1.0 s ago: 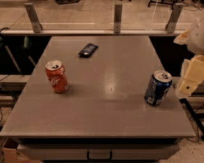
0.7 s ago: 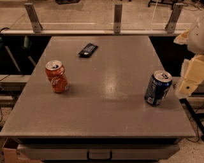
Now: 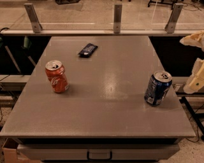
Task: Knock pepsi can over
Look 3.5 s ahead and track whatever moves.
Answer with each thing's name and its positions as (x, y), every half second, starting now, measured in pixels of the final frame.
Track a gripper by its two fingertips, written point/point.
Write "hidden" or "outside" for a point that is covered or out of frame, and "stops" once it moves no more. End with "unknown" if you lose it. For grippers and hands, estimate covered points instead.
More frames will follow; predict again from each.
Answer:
blue Pepsi can: (158, 88) (158, 88) (158, 88) (140, 86) (122, 84) (110, 82) stops
robot gripper: (186, 91)/(181, 41) (184, 95)/(176, 51) (176, 100)/(166, 61) (155, 97)/(145, 59) (135, 94)/(124, 57) (122, 90)/(113, 53) (127, 84)/(119, 47) (156, 70)/(153, 30)

